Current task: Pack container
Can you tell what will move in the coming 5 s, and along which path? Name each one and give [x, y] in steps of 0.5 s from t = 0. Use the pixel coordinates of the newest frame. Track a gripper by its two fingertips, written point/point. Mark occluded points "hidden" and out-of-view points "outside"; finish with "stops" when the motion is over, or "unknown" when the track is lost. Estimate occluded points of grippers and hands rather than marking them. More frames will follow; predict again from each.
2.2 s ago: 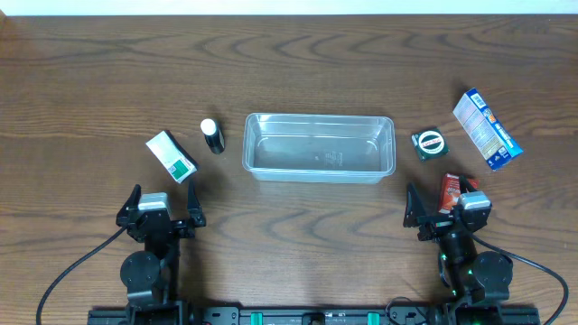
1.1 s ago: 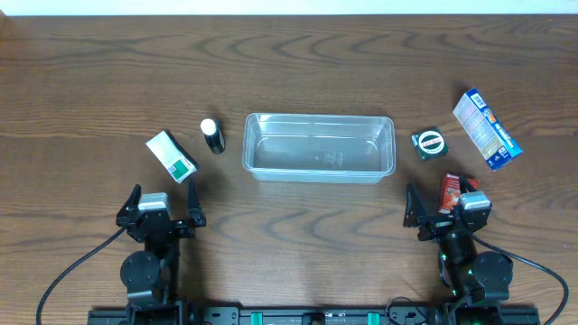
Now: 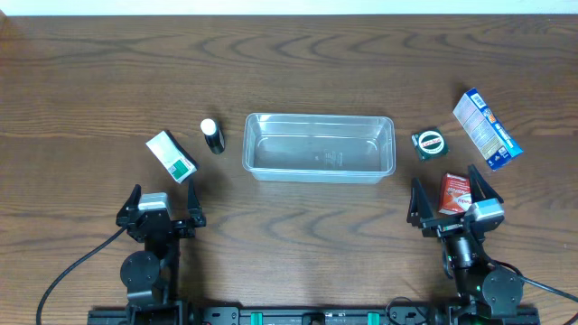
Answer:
blue and white Kool Fever box: [488, 129] hidden hidden hidden [488, 129] [487, 130] [485, 131] [479, 92] [383, 110] [335, 135] [338, 137]
right gripper: [415, 178]/[471, 165] [406, 151]/[421, 126] [401, 136]/[390, 105] [433, 132]/[428, 101] [476, 128]/[481, 95] [472, 137]/[477, 107] [473, 141]/[478, 114] [472, 118]/[476, 91] [389, 137]/[392, 110] [346, 153]/[348, 127] [347, 151]/[350, 127]

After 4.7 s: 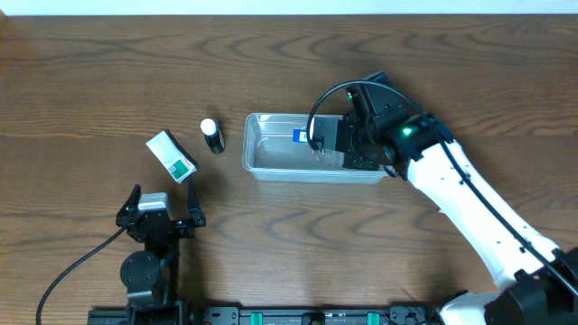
right gripper: [344, 153]/[347, 128] [349, 150]/[351, 126] [346, 150]/[348, 129] [347, 148]/[350, 127] [342, 150]/[348, 124] [336, 154]/[346, 122] [337, 153]/[340, 122] [340, 149]/[334, 123] [343, 146]/[329, 124] [346, 147]/[330, 124] [347, 151]/[331, 128]

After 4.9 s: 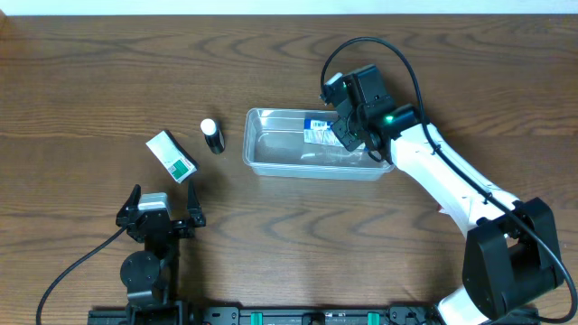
blue and white Kool Fever box: [341, 135] [341, 141] [340, 147] stops
small red box: [458, 196] [458, 196] [458, 196] [458, 196] [458, 196] [458, 196] [458, 196] [457, 196] [456, 201] [463, 123] [356, 113]
right gripper: [348, 150]/[332, 127] [344, 154]/[327, 131] [340, 158]/[321, 135] [373, 161]/[363, 132] [431, 169]/[439, 134] [436, 182]/[448, 153] [432, 186]/[446, 157] [435, 188]/[448, 162] [438, 192]/[450, 168] [457, 139]/[464, 110] [352, 135]/[347, 107]

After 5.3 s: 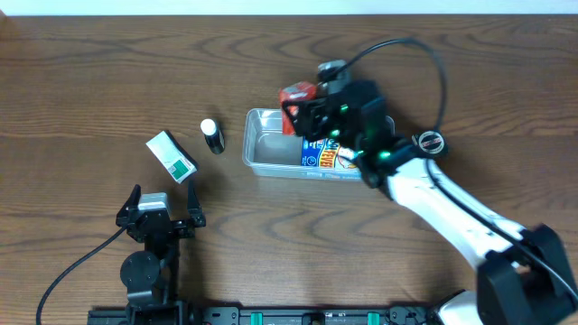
small red box: [298, 108] [285, 128] [282, 139] [277, 145] [272, 149] stops
right gripper: [296, 133]/[284, 106] [278, 151]/[273, 123] [274, 158]/[271, 131] [269, 161]/[266, 134] [263, 162]/[260, 135] [267, 164]/[263, 138] [272, 167]/[267, 140] [275, 167]/[271, 141] [280, 169]/[280, 143] stops

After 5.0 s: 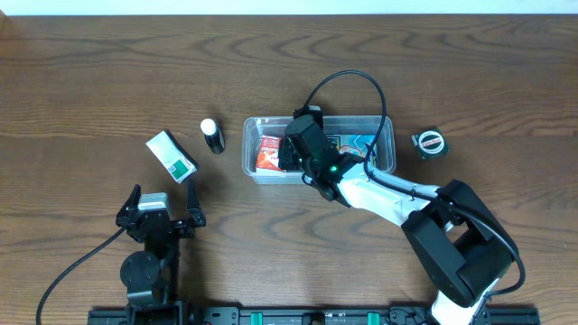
right gripper: [280, 168]/[281, 142] [278, 168]/[277, 142] [275, 167]/[273, 143] [272, 168]/[266, 144] [270, 165]/[261, 141] [302, 144]/[288, 119] [366, 132]/[359, 104] [437, 133]/[443, 102] [426, 154]/[419, 125] [424, 161]/[413, 135] [423, 163]/[411, 137]

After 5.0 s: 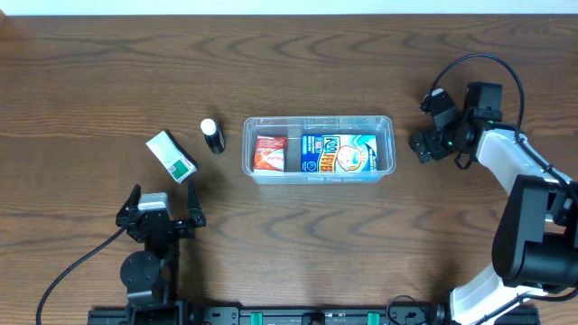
dark green box with round white label: [430, 144] [430, 144] [428, 144] [435, 121] [392, 117] [316, 128] [270, 142] [265, 143] stops
right gripper: [423, 163]/[411, 137] [423, 164]/[411, 139] [424, 160]/[414, 139] [426, 135]/[423, 111] [386, 133]/[381, 109] [317, 145]/[304, 123] [269, 161]/[256, 138] [262, 164]/[251, 140] [261, 168]/[253, 143] [258, 169]/[252, 143] [256, 169]/[251, 142]

